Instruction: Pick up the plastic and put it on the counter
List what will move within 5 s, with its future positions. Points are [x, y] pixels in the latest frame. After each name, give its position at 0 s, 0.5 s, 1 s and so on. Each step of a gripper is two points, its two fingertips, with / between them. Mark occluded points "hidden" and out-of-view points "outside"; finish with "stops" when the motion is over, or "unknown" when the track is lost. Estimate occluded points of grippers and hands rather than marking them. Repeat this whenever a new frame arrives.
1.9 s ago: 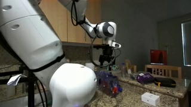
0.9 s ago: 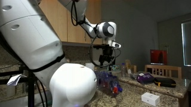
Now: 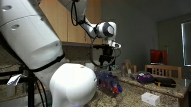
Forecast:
gripper: [109, 71]/[102, 68] [109, 71]/[102, 68] [116, 60]/[107, 59] [121, 51]/[111, 52] [123, 58]/[114, 58] [130, 69]/[122, 68] [136, 65]/[128, 66] [138, 65]/[130, 65] [143, 65]/[135, 66] [141, 68]/[134, 69] [148, 74]/[141, 76]

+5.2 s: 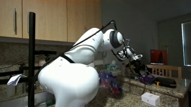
purple and clear plastic bag: [147, 79] [147, 79] [147, 79] [147, 79] [147, 79] [147, 79] [150, 80] [151, 80] [151, 80] [147, 79] [144, 77]
black case with yellow zipper: [166, 82] [166, 82] [166, 82] [166, 82] [166, 82] [166, 82] [169, 83] [171, 84] stops
gripper: [148, 74]/[142, 76] [145, 71]/[139, 73] [143, 70]/[137, 72] [145, 74]/[139, 76] [148, 73]/[142, 75] [151, 70]/[146, 74] [154, 73]/[149, 77] [153, 76]/[151, 78] [152, 77]/[152, 77] [150, 76]/[149, 76] [148, 72]/[147, 73]

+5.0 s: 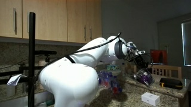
purple and clear plastic bag: [144, 77] [144, 76] [143, 76] [141, 75] [140, 74] [140, 76] [140, 77] [138, 78] [134, 80] [134, 79] [132, 83]
gripper: [148, 72]/[147, 73] [147, 69]/[147, 70] [145, 70]/[145, 70] [144, 67]/[143, 68] [143, 65]/[142, 66] [142, 67]/[142, 68] [142, 70]/[142, 70] [141, 70]/[140, 70] [137, 72]/[137, 72] [137, 72]/[136, 72] [135, 75]/[134, 75]

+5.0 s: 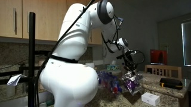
purple and clear plastic bag: [132, 83] [136, 84] [138, 87] [141, 92] [143, 95] [144, 97] [146, 100] [148, 102] [147, 104] [145, 106] [144, 106]
gripper: [135, 75]/[134, 75] [139, 75]/[139, 75] [139, 76]/[138, 76] [143, 82]/[143, 82] [148, 86]/[147, 86] [148, 86]/[147, 87] [150, 88]/[149, 89] [155, 94]/[154, 94] [154, 100]/[153, 100] [148, 103]/[147, 104] [150, 103]/outside

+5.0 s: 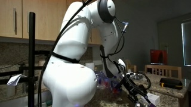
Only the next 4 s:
gripper: [150, 103]/outside [148, 101]/outside [143, 104]/outside [142, 101]/[131, 104] [138, 94]/[127, 95] [132, 89]/[121, 88] [128, 83]/[119, 80] [127, 80]/[118, 77] [127, 80]/[118, 77]

